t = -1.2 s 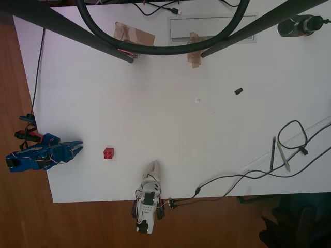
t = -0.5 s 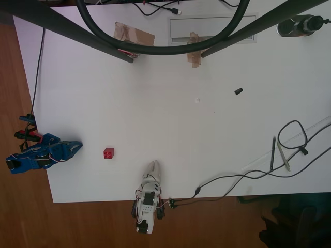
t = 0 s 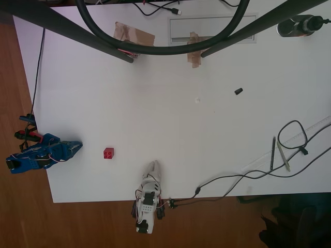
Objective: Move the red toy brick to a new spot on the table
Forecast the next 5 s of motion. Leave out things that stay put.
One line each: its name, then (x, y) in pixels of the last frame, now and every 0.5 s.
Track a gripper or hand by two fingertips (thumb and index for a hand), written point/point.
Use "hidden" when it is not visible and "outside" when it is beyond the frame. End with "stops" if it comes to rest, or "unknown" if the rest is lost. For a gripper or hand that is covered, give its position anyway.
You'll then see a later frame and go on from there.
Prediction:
red toy brick: (109, 153) (109, 153) (109, 153) (109, 153) (109, 153) (109, 153) (109, 152) (109, 153) (95, 172) (76, 194) (66, 193)
human hand: outside outside outside outside outside outside outside outside outside (21, 25)/(26, 31) (12, 25)/(21, 33)
gripper: (84, 143)/(84, 143) (84, 143)/(84, 143) (84, 143)/(84, 143) (84, 143)/(84, 143) (95, 154)/(95, 150) (107, 165)/(109, 152) (108, 161)/(111, 148) (112, 158)/(114, 152) (103, 181)/(107, 178) (70, 202)/(76, 203) (62, 199)/(69, 201)

